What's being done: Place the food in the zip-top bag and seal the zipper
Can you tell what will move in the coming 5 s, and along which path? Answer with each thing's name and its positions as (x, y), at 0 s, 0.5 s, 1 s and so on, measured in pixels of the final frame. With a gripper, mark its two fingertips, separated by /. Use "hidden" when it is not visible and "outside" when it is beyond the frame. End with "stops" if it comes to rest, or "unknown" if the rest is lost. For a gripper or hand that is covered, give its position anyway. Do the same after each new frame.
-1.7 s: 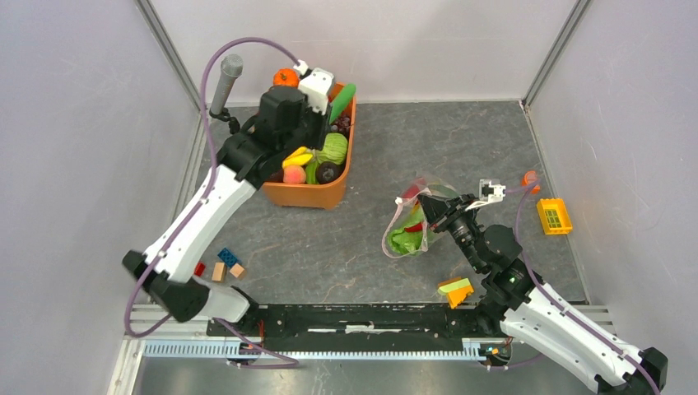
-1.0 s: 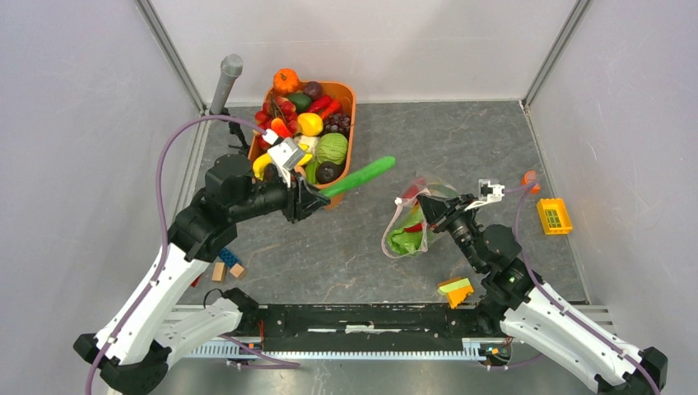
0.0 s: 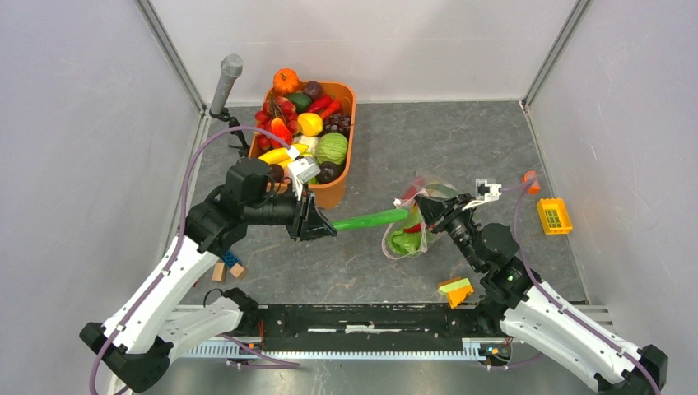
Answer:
green cucumber: (369, 220) (378, 222) (387, 218) (405, 216) (413, 215) stops
green napa cabbage: (411, 235) (410, 234) (408, 234) (404, 234) (403, 233) (403, 231) (408, 234) (410, 235) (409, 234) (404, 231) (402, 222)
robot's left gripper: (333, 227)/(336, 232) (337, 228)/(340, 233) (354, 220)/(358, 223) (377, 221)/(381, 224) (398, 218)/(404, 221) (405, 213)/(418, 218) (392, 204)/(412, 216) (368, 229)/(384, 239) (379, 238)/(387, 242) (381, 238)/(381, 238) (394, 183)/(394, 183)
robot's right gripper: (417, 194)/(418, 194) (417, 194)/(417, 194) (413, 194)/(414, 194) (407, 196)/(407, 196) (409, 194)/(409, 194) (414, 193)/(415, 193) (418, 192)/(419, 192) (420, 192)/(420, 192) (420, 193)/(420, 192) (412, 200)/(412, 200) (423, 180)/(423, 179)

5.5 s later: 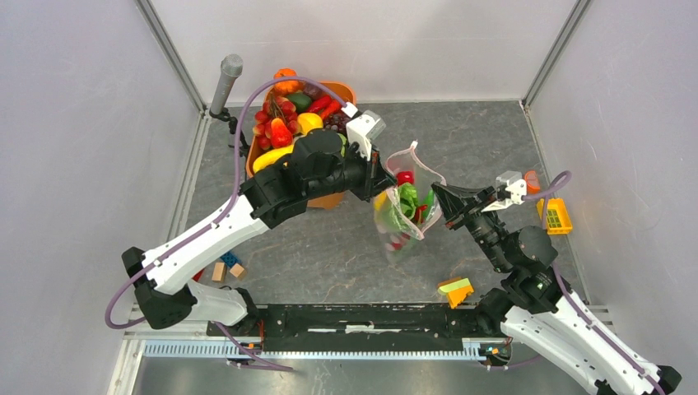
green cucumber: (423, 211) (420, 218) (418, 224) (419, 219) (419, 218) (417, 217) (418, 216) (416, 217) (415, 241) (412, 244) (410, 245)
clear zip-top bag: (407, 203) (409, 209) (410, 215) (412, 206) (411, 203) (410, 202) (410, 201) (409, 201) (398, 226) stops
green napa cabbage: (402, 207) (403, 217) (404, 226) (409, 212) (410, 208) (408, 206) (407, 204) (405, 204) (400, 230) stops
yellow banana: (382, 204) (398, 200) (412, 196) hidden hidden hidden hidden hidden (402, 188) stops
red pepper: (405, 179) (403, 184) (402, 188) (407, 188) (408, 187) (407, 186) (407, 185) (403, 186) (388, 200) (382, 208) (382, 208)
robot's left gripper: (397, 181)/(397, 181) (379, 199)/(388, 204) (360, 186)/(375, 194) (375, 228)/(390, 236) (393, 231)/(411, 234) (385, 225)/(405, 226) (394, 219)/(407, 220) (399, 220)/(399, 220) (391, 219)/(404, 224) (350, 238)/(367, 245) (329, 256)/(347, 260)
robot's right gripper: (433, 182)/(433, 182) (413, 198)/(413, 198) (419, 184)/(419, 184) (420, 164)/(420, 164) (418, 168)/(418, 168) (414, 170)/(414, 170) (412, 173)/(412, 173) (409, 175)/(410, 175) (406, 175)/(406, 175) (407, 191)/(412, 190) (407, 205)/(412, 204)

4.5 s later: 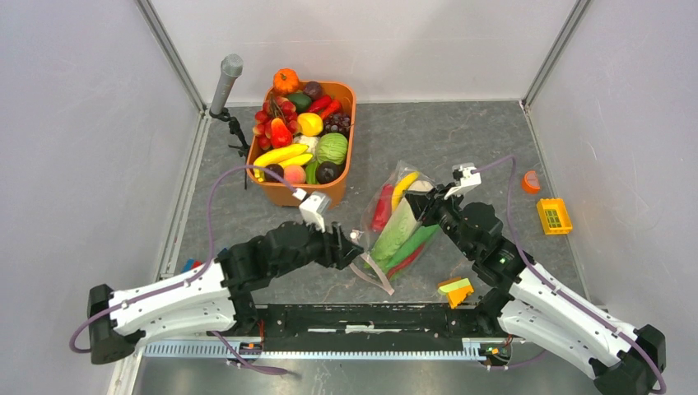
green cucumber: (412, 244) (410, 245) (410, 245) (409, 247) (406, 246) (408, 233) (400, 227) (385, 246) (372, 273) (376, 278) (380, 280)
clear zip-top bag: (397, 226) (397, 226) (397, 226) (396, 226) (392, 222) (386, 218) (383, 216) (377, 232) (377, 251) (381, 251) (384, 251)
green napa cabbage: (398, 229) (398, 229) (398, 229) (397, 230) (392, 232) (385, 233) (381, 229) (370, 248) (367, 256) (371, 257) (374, 257)
yellow banana: (401, 189) (401, 189) (401, 189) (400, 189) (399, 189) (390, 190) (380, 191) (379, 205) (402, 235) (405, 238) (406, 239)
red pepper: (382, 208) (382, 208) (382, 208) (381, 210) (381, 206) (377, 200) (390, 190) (382, 212) (415, 254) (422, 258) (425, 258)
robot's left gripper: (345, 241)/(362, 247) (329, 257)/(347, 261) (340, 246)/(356, 249) (359, 246)/(359, 246) (362, 227)/(362, 227) (365, 213)/(365, 213) (371, 201)/(371, 201) (379, 202)/(379, 202) (375, 224)/(375, 224) (386, 220)/(386, 220) (391, 214)/(391, 214)
robot's right gripper: (407, 193)/(412, 192) (406, 205)/(411, 204) (404, 205)/(408, 204) (403, 204)/(408, 202) (405, 203)/(414, 198) (398, 197)/(413, 182) (410, 178)/(425, 163) (411, 199)/(430, 167) (405, 233)/(409, 193) (401, 240)/(402, 201) (394, 232)/(397, 201)

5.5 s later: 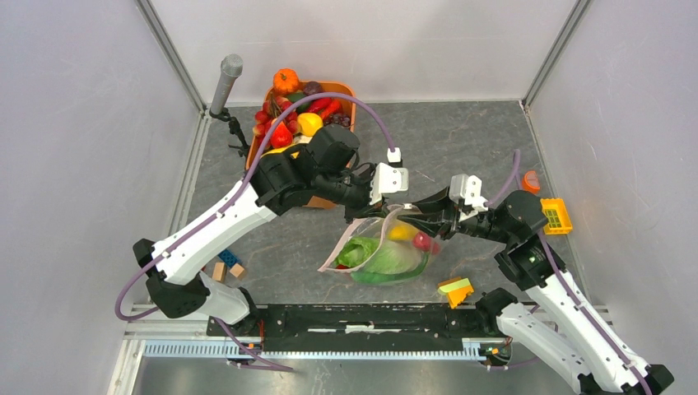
robot's left gripper: (390, 216)/(390, 216) (390, 213)/(390, 213) (373, 185)/(381, 213) (320, 151)/(346, 179) (271, 155)/(302, 156) (265, 159)/(295, 158) (264, 163)/(289, 164) (263, 164)/(286, 166) (263, 167)/(281, 170) (268, 163)/(282, 165) (313, 157)/(322, 164)

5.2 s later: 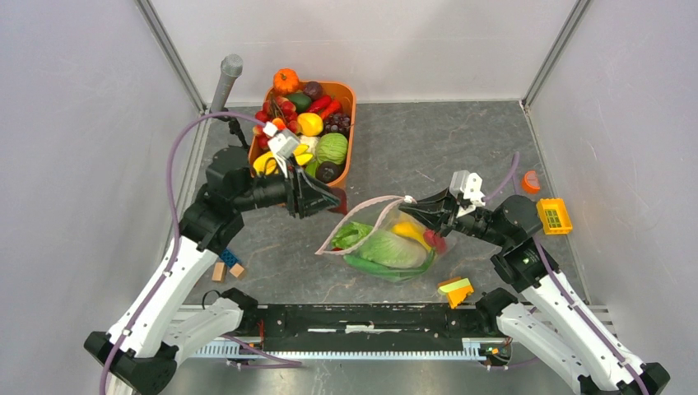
dark purple round fruit: (337, 201) (341, 204) (345, 207) (349, 210) (354, 211) (359, 212) (378, 213) (399, 227) (414, 240) stops
yellow banana: (412, 232) (415, 236) (418, 240) (421, 244) (419, 243) (417, 240) (417, 238) stops
red pepper: (435, 240) (436, 246) (437, 254) (437, 261) (437, 258) (437, 251) stops
robot's left gripper: (334, 192)/(340, 200) (342, 203)/(346, 213) (353, 210)/(359, 220) (348, 203)/(355, 213) (346, 192)/(353, 202) (352, 202)/(359, 213) (376, 205)/(382, 215) (374, 202)/(385, 220) (369, 186)/(382, 211) (396, 181)/(404, 207) (403, 189)/(405, 208)

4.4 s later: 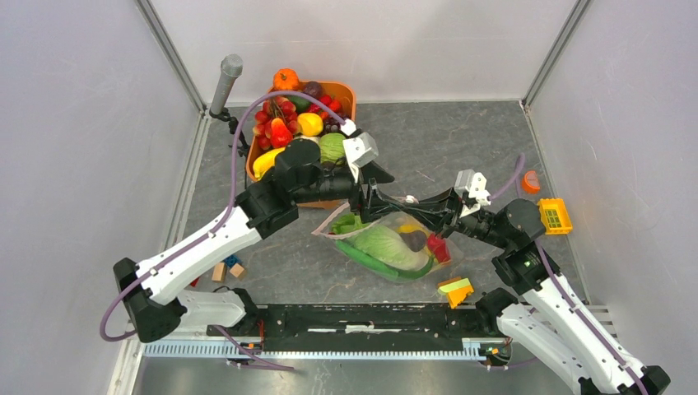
green cucumber: (381, 267) (381, 267) (381, 267) (381, 268) (382, 268) (384, 268) (385, 268) (385, 266) (385, 264) (383, 259) (389, 256)
clear zip-top bag: (393, 240) (393, 240) (393, 240) (393, 240) (393, 240) (395, 241) (395, 241) (398, 241) (399, 238) (401, 232) (407, 228)
dark purple round fruit: (414, 240) (414, 240) (414, 240) (414, 240) (415, 240) (417, 241) (419, 241) (421, 242) (418, 238) (417, 232) (424, 228)
green napa cabbage: (382, 243) (382, 243) (382, 243) (382, 243) (382, 244) (384, 244) (385, 244) (390, 243) (391, 241) (394, 236) (399, 231)
red pepper: (437, 248) (437, 248) (437, 248) (437, 248) (438, 248) (440, 249) (442, 249) (444, 249) (441, 242) (438, 236) (444, 232)
robot's left gripper: (395, 180)/(404, 206) (403, 189)/(405, 208) (409, 193)/(409, 207) (410, 204)/(410, 206) (404, 205)/(404, 206) (394, 207)/(394, 208) (402, 207)/(402, 208) (389, 211)/(390, 212) (372, 214)/(372, 214) (364, 212)/(364, 212) (359, 212)/(359, 213)
robot's right gripper: (402, 204)/(402, 204) (401, 206)/(401, 206) (401, 206)/(401, 206) (402, 207)/(402, 207) (404, 206)/(404, 206) (404, 209)/(404, 209) (399, 210)/(399, 209) (410, 204)/(410, 204) (416, 196)/(416, 196) (428, 184)/(428, 184) (438, 179)/(438, 179)

